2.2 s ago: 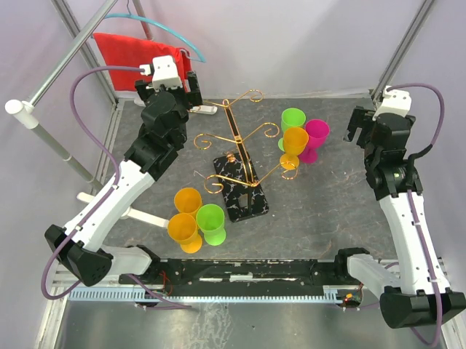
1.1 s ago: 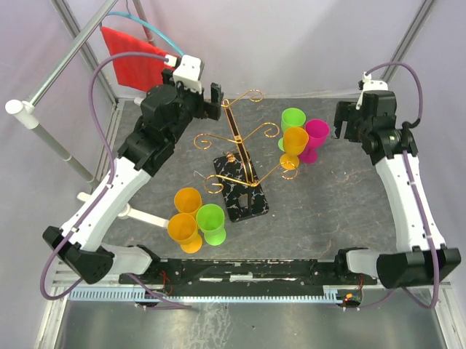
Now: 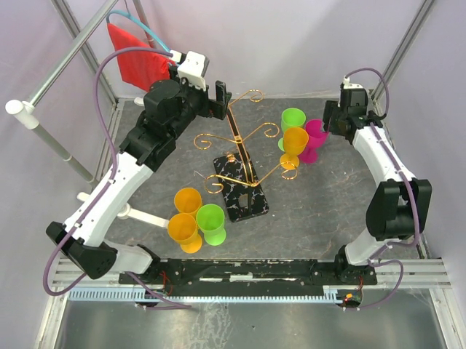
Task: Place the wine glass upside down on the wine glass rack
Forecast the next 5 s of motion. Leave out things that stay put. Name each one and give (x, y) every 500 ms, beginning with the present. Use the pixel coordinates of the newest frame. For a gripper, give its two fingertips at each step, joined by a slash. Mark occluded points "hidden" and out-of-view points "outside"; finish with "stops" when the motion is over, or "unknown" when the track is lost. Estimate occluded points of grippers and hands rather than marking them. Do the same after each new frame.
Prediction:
pink wine glass: (314, 140) (322, 133) (336, 120) (331, 86) (291, 60) (236, 72) (220, 82) (220, 89) (217, 92) (214, 90) (199, 82)
robot's left gripper: (202, 84)/(230, 93) (204, 85)/(232, 95) (208, 82)/(236, 88) (206, 76)/(229, 65) (188, 67)/(187, 43) (209, 77)/(202, 54) (211, 81)/(205, 60) (204, 80)/(201, 68) (203, 78)/(200, 67) (203, 72)/(202, 69) (196, 61)/(196, 58)
robot's right gripper: (326, 128)/(345, 130) (332, 131)/(334, 131) (347, 129)/(347, 129) (375, 73)/(375, 73) (314, 52)/(314, 52) (249, 71)/(249, 71) (240, 75)/(240, 75) (240, 84)/(240, 84) (240, 86)/(240, 86) (238, 85)/(238, 85) (232, 90)/(238, 85)

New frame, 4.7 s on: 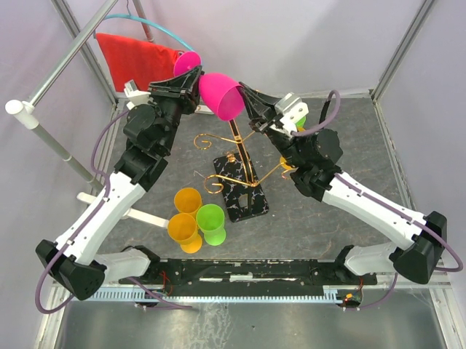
pink wine glass: (213, 88) (192, 78) (179, 93) (167, 113) (170, 126) (184, 133) (192, 130) (200, 126) (207, 122) (205, 118) (198, 117)
robot's left gripper: (203, 71)/(202, 67) (182, 53)/(182, 51) (169, 69)/(171, 68) (167, 94)/(170, 95) (179, 115)/(182, 116) (191, 121)/(193, 122) (194, 116)/(195, 117) (202, 110)/(204, 112) (208, 106)/(210, 108) (207, 103)/(209, 104) (198, 99)/(200, 100)
robot's right gripper: (236, 84)/(236, 84) (234, 100)/(246, 90) (248, 113)/(264, 101) (252, 122)/(267, 111) (259, 126)/(273, 116) (262, 130)/(275, 119) stops

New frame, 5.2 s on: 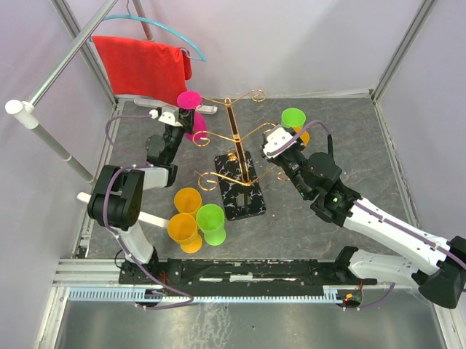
pink wine glass: (193, 118) (201, 121) (201, 122) (190, 129) (180, 136) stops
gold glass rack with black base: (240, 161) (240, 161) (238, 162) (234, 164) (230, 165) stops
robot's left gripper: (192, 102)/(194, 103) (198, 107)/(200, 108) (201, 106)/(215, 112) (190, 117)/(210, 125) (179, 125)/(201, 130) (160, 128)/(184, 129) (153, 139)/(178, 137) (157, 161)/(181, 158) (160, 192)/(182, 187) (162, 203)/(181, 199) (173, 199)/(173, 199)
robot's right gripper: (262, 134)/(275, 123) (262, 137)/(275, 127) (264, 139)/(280, 128) (270, 124)/(293, 115) (283, 107)/(306, 103) (284, 108)/(308, 105) (290, 111)/(312, 110) (293, 117)/(314, 116) (295, 118)/(316, 117) (297, 120)/(319, 118) (298, 121)/(320, 120)

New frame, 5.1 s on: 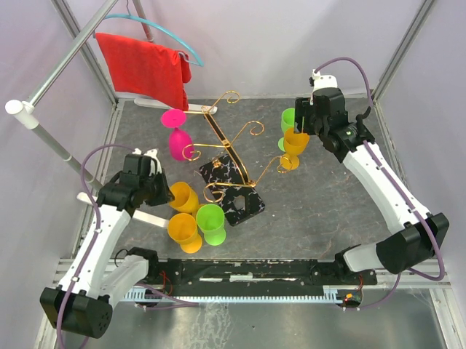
orange wine glass: (187, 201) (158, 161) (146, 118) (169, 79) (220, 80) (227, 79) (230, 74) (240, 73) (250, 84) (239, 99) (234, 104)
robot's left gripper: (173, 198)/(173, 198) (142, 157)/(142, 157) (123, 118)/(123, 118) (146, 73)/(146, 73) (204, 76)/(204, 76) (208, 73)/(208, 73) (199, 72)/(218, 80) (189, 86)/(215, 97) (224, 56)/(245, 75) (243, 74)/(256, 92) (246, 81)/(253, 91)
robot's right gripper: (298, 121)/(320, 120) (299, 121)/(320, 120) (295, 120)/(314, 119) (279, 94)/(296, 94) (255, 74)/(269, 68) (254, 74)/(258, 72) (256, 72)/(256, 72) (283, 67)/(283, 67) (282, 69)/(282, 69) (266, 77)/(266, 77) (258, 81)/(258, 81)

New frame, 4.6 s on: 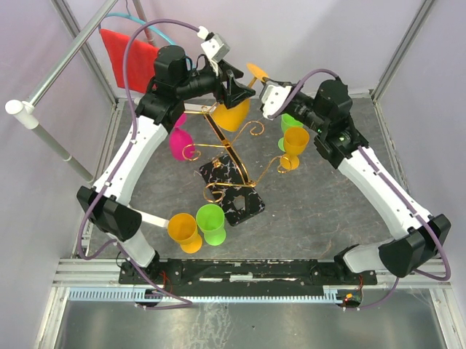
orange wine glass: (237, 103) (233, 104) (230, 102) (223, 96) (194, 97) (172, 123) (170, 163) (174, 185) (184, 182) (191, 176) (199, 173)
robot's left gripper: (244, 75)/(255, 92) (248, 83)/(253, 91) (251, 88)/(252, 89) (238, 80)/(239, 82) (210, 66)/(211, 68) (178, 100)/(180, 101) (168, 144)/(170, 145) (179, 170)/(181, 171) (184, 167)/(186, 168) (194, 162)/(195, 163) (203, 159)/(204, 161)
robot's right gripper: (262, 79)/(262, 79) (257, 81)/(257, 81) (257, 81)/(257, 81) (258, 89)/(266, 71) (262, 86)/(288, 62) (250, 91)/(275, 74) (236, 92)/(260, 78) (236, 98)/(259, 84) (238, 104)/(260, 89) stops

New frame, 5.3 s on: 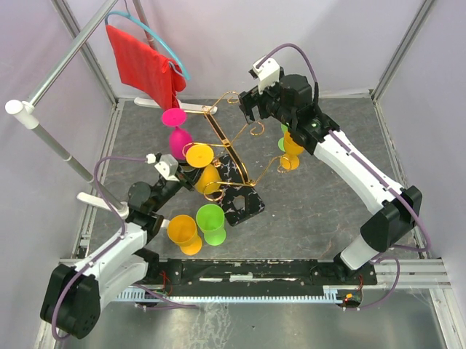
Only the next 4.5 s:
pink wine glass: (178, 135) (181, 127) (182, 125) (183, 123) (183, 121) (183, 121) (183, 122) (182, 122) (178, 124) (178, 124)
orange wine glass: (204, 170) (202, 162) (196, 159) (190, 155) (184, 153) (179, 158) (189, 158) (186, 156) stops
gold glass rack with black base: (230, 165) (228, 163) (224, 163) (221, 163) stops
robot's left gripper: (206, 156)/(208, 158) (203, 148)/(205, 149) (198, 141)/(199, 142) (188, 137)/(190, 137) (180, 136)/(182, 137) (176, 141)/(178, 142) (189, 143)/(191, 143) (181, 144)/(195, 149) (165, 159)/(180, 162) (142, 155)/(159, 155)
robot's right gripper: (241, 105)/(264, 89) (242, 105)/(265, 89) (242, 107)/(265, 91) (241, 108)/(264, 92) (241, 108)/(263, 91) (241, 109)/(263, 93) (242, 109)/(264, 92) (243, 109)/(265, 93) (244, 113)/(266, 98) (250, 111)/(274, 98)

